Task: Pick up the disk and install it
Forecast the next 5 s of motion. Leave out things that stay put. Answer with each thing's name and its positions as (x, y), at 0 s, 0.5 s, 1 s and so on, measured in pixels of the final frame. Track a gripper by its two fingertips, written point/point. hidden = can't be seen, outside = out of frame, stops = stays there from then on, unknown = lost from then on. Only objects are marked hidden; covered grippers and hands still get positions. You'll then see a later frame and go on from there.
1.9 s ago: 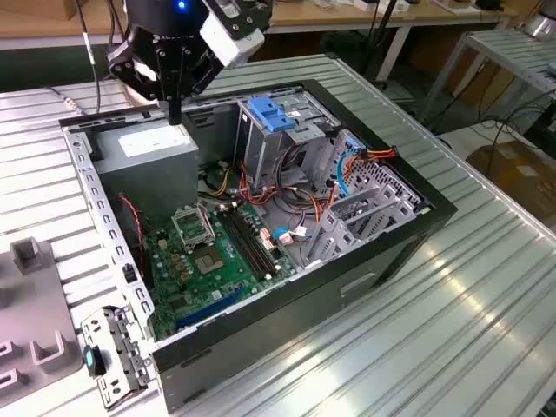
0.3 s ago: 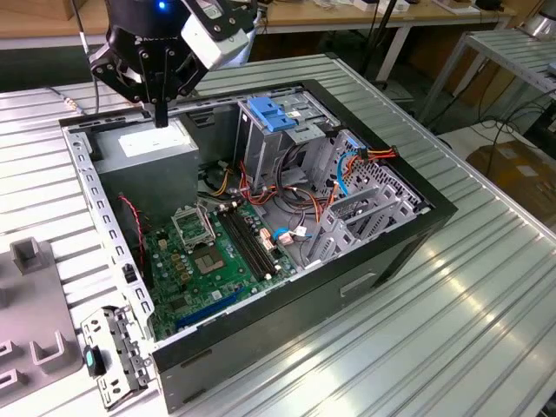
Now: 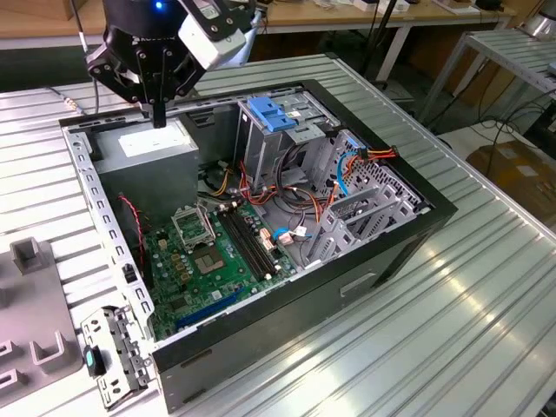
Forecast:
gripper: (162, 128)/(162, 128) (160, 128)/(159, 129) (156, 129)/(156, 129) (155, 130)/(154, 130) (151, 130)/(151, 131) (149, 131)/(149, 131) (146, 132)/(146, 132) (144, 132)/(144, 132) (142, 133)/(142, 133) stops

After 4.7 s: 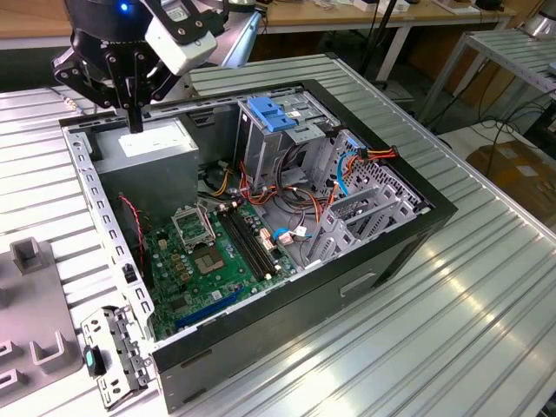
gripper: (140, 133)/(139, 133) (138, 134)/(137, 134) (136, 134)/(135, 134) (133, 135)/(133, 135) (131, 135)/(131, 136) (129, 136)/(129, 136) (127, 136)/(127, 136) (124, 137)/(123, 137) (121, 138)/(120, 138) (119, 138)/(118, 138) (117, 139)/(116, 139)

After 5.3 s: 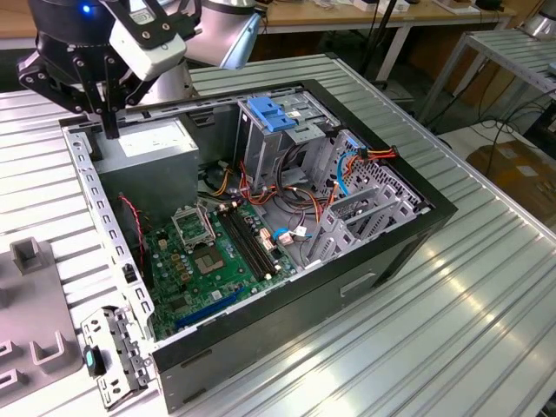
gripper: (116, 139)/(115, 139) (114, 140)/(113, 140) (111, 140)/(111, 140) (109, 141)/(109, 141) (107, 141)/(106, 141) (105, 142)/(104, 142) (102, 143)/(102, 143) (100, 143)/(100, 143) (97, 144)/(97, 144) (92, 145)/(91, 145) (86, 146)/(86, 146)

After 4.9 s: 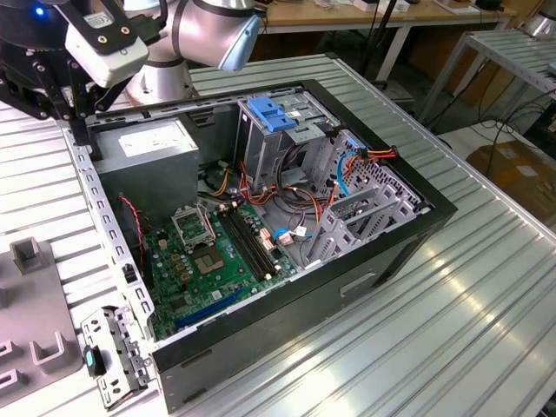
gripper: (87, 146)/(87, 146) (80, 148)/(80, 148) (76, 149)/(76, 149) (71, 150)/(70, 150) (68, 151)/(67, 151) (62, 153)/(62, 153) (59, 154)/(58, 154) (54, 155)/(54, 155) (50, 156)/(50, 156) (46, 157)/(46, 157) (39, 159)/(38, 159)

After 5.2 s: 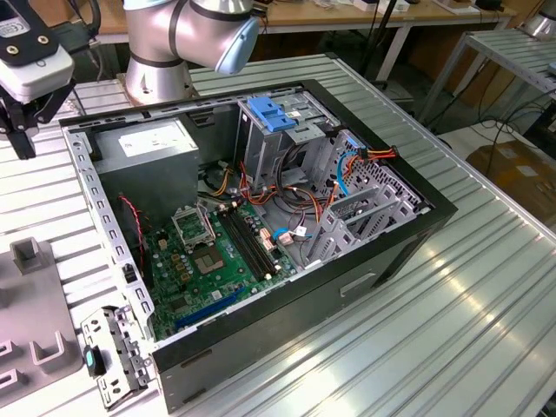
gripper: (34, 160)/(33, 160) (25, 162)/(24, 162) (19, 164)/(18, 164) (13, 166)/(12, 166) (3, 168)/(2, 169) outside outside outside outside outside outside

